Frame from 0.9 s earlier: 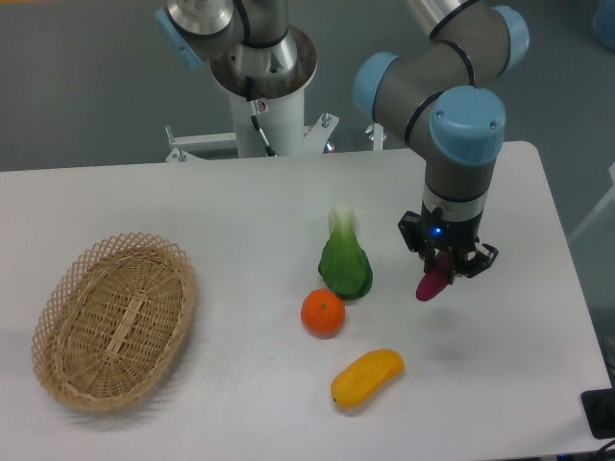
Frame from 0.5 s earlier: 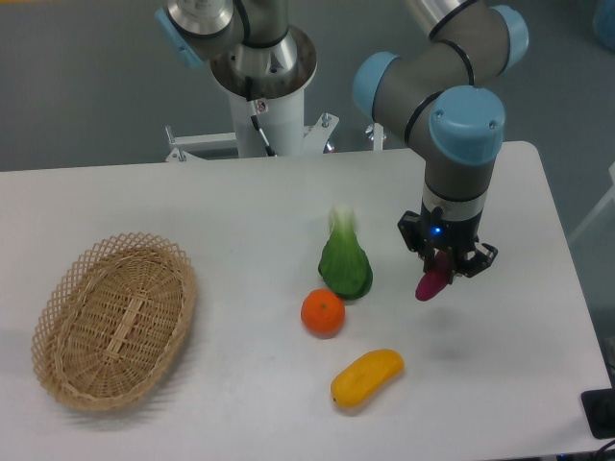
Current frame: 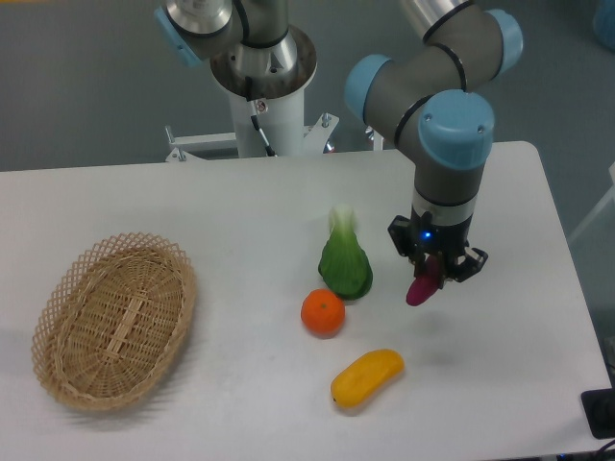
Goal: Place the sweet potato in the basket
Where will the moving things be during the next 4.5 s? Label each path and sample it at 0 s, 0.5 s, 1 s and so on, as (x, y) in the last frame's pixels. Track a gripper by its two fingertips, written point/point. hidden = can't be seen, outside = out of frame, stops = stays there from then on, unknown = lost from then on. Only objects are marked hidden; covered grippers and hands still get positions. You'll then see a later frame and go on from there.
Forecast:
purple sweet potato: (428, 279) (371, 300) (286, 316) (187, 318) (145, 323) (122, 330) stops
gripper: (435, 279)/(428, 276) (384, 299)/(378, 295) (291, 318)/(286, 314) (181, 323)/(177, 319) (130, 319)/(124, 312) (129, 339)/(96, 302) (142, 331)/(108, 295) (238, 329)/(195, 297) (334, 303)/(289, 272) (427, 272)/(380, 242)

